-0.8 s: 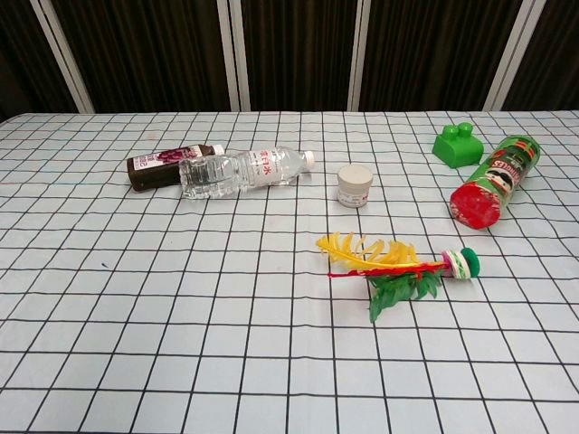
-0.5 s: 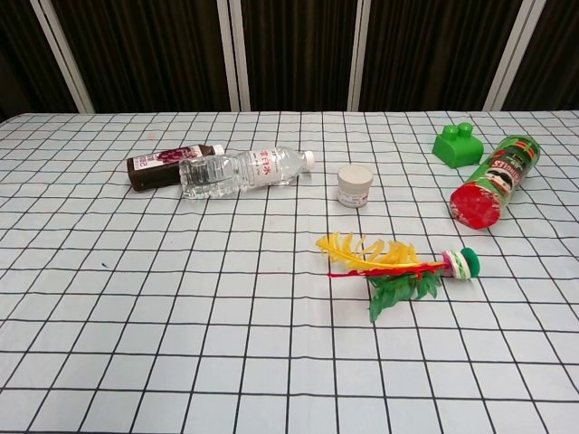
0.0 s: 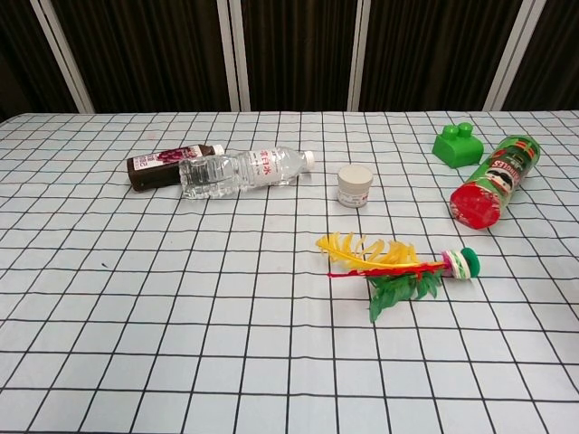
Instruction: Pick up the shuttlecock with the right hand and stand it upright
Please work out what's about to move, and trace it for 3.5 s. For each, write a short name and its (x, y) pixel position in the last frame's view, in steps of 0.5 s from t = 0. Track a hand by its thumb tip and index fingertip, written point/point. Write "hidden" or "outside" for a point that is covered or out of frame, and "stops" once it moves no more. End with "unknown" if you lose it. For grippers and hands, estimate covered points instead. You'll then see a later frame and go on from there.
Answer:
colorful feather shuttlecock: (402, 269) (402, 269) (402, 269) (402, 269) (401, 267) (415, 243) (493, 219) (507, 210)
five-fingered robot hand: outside (440, 256)/(426, 222) (390, 272)/(384, 244) (349, 283)/(349, 264) (343, 271)/(346, 266) (380, 216)/(384, 212) (510, 160)/(496, 132) outside

